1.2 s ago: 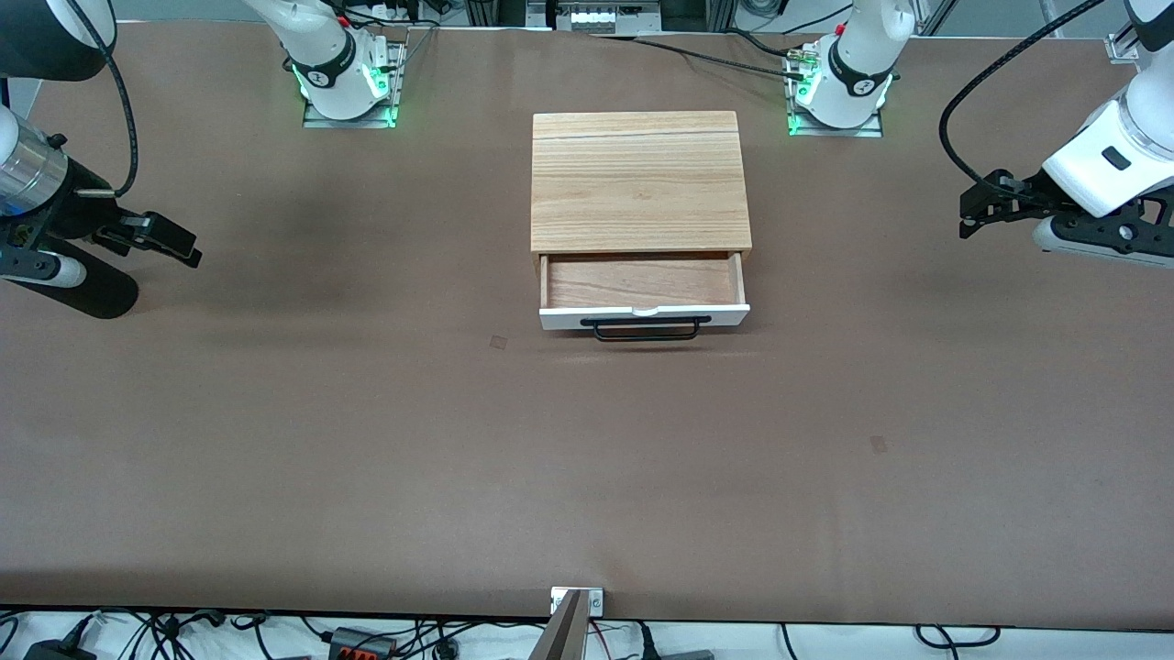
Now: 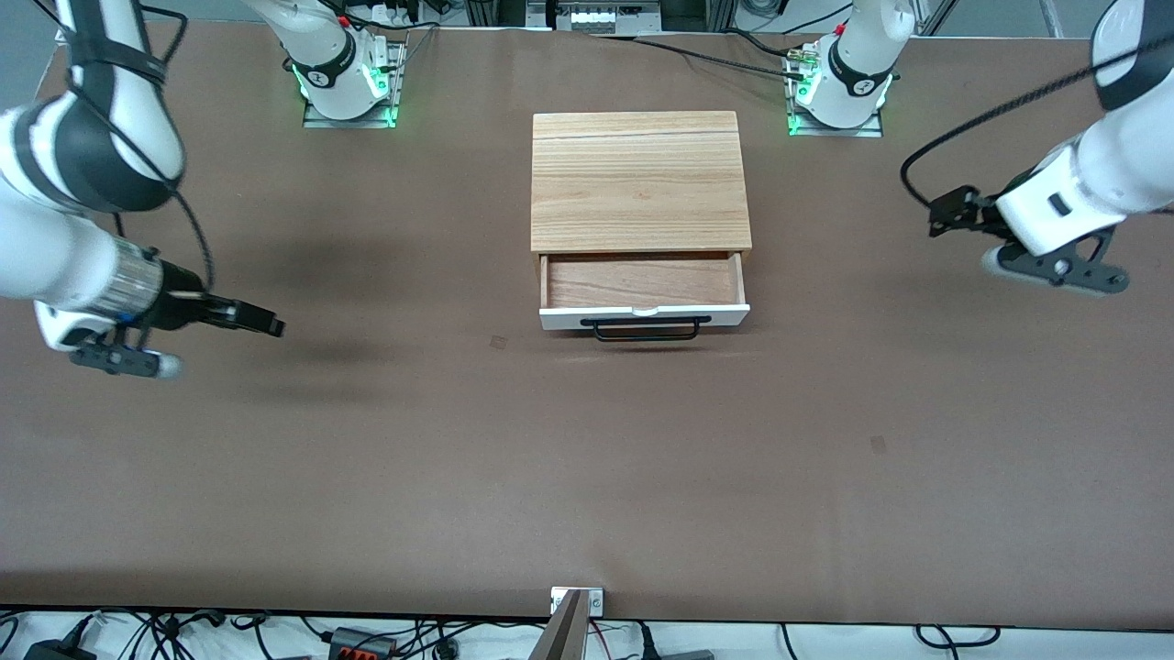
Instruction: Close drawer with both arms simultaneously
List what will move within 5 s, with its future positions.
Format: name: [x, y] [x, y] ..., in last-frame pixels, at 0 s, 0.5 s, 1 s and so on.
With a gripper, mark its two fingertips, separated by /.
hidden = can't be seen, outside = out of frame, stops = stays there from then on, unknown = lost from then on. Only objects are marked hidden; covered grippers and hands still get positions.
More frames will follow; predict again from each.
white-front wooden drawer with black handle: [644, 268] [644, 268] [644, 268] [644, 268] [644, 266] [643, 255] [642, 244] [642, 234] [642, 225] stops
robot's left gripper: [932, 231]/[1000, 247] [831, 322]/[878, 337] [730, 359]/[768, 380] [697, 347]/[722, 365] [695, 337]/[720, 352] [692, 331]/[716, 343] [692, 319]/[716, 327] [683, 296]/[708, 300] [673, 283]/[699, 283] [673, 286]/[699, 283] [693, 296]/[724, 301]
robot's right gripper: [230, 323]/[280, 331] [359, 356]/[410, 365] [454, 378]/[500, 392] [506, 369]/[551, 386] [511, 338]/[558, 351] [509, 318]/[557, 328] [506, 295]/[554, 303] [506, 276]/[555, 283] [507, 260]/[556, 266] [506, 263]/[555, 269] [433, 314]/[484, 324]

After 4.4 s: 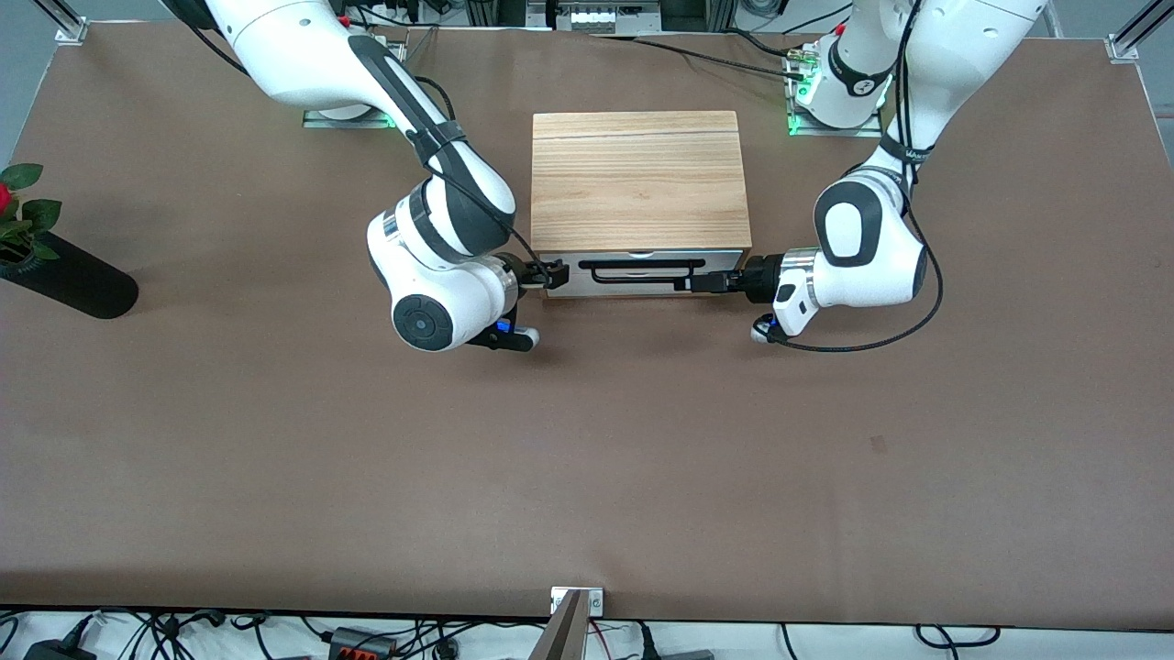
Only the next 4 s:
robot's left gripper: [673, 286]/[699, 283] [678, 290]/[706, 292] [762, 304]/[797, 317] [834, 312]/[889, 319] [920, 300]/[989, 298] [996, 270]/[1077, 276] [981, 232]/[1059, 240] [988, 225]/[1067, 232] [989, 228]/[1067, 235]
robot's right gripper: [508, 260]/[557, 265] [463, 299]/[513, 307] [327, 346]/[377, 368] [214, 360]/[260, 393] [87, 323]/[146, 336] [109, 296]/[177, 307] [106, 259]/[177, 265] [87, 253]/[156, 262] [91, 254]/[160, 263]

